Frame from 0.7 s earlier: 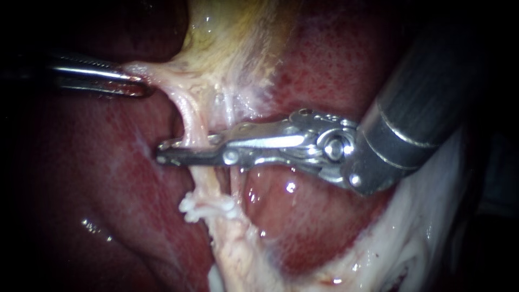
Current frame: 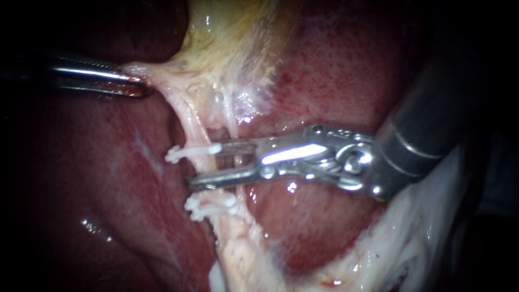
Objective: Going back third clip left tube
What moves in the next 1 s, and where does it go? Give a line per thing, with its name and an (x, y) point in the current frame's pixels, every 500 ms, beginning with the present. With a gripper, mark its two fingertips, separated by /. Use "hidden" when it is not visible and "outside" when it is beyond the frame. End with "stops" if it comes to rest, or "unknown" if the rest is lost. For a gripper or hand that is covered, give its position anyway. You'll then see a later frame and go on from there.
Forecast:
right gripper: (187, 146)/(187, 183) (277, 147)/(278, 200) (317, 140)/(318, 196)

